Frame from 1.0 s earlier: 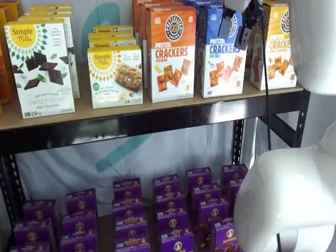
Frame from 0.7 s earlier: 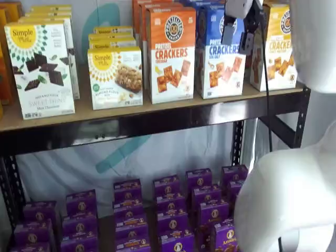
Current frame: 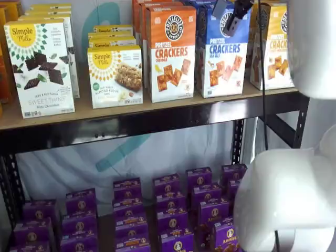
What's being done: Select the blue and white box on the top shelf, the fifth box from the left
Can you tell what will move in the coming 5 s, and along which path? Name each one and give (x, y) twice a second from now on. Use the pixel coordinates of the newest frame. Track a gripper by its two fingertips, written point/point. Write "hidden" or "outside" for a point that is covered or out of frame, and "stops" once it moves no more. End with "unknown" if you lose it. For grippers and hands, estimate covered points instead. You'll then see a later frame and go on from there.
robot gripper: (217, 17)/(228, 35) (217, 2)/(225, 18) (219, 2)/(226, 17) (219, 4)/(225, 19) (219, 8)/(226, 21) (221, 13)/(228, 25) (225, 19)/(230, 28) (226, 23)/(231, 31) stops

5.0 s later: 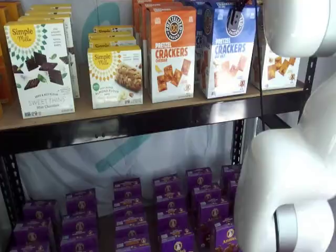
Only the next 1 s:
blue and white pretzel crackers box: (229, 50) (240, 52) (252, 65)
robot gripper: (226, 23)/(232, 29) (238, 22)/(245, 28) (251, 33)/(259, 40)

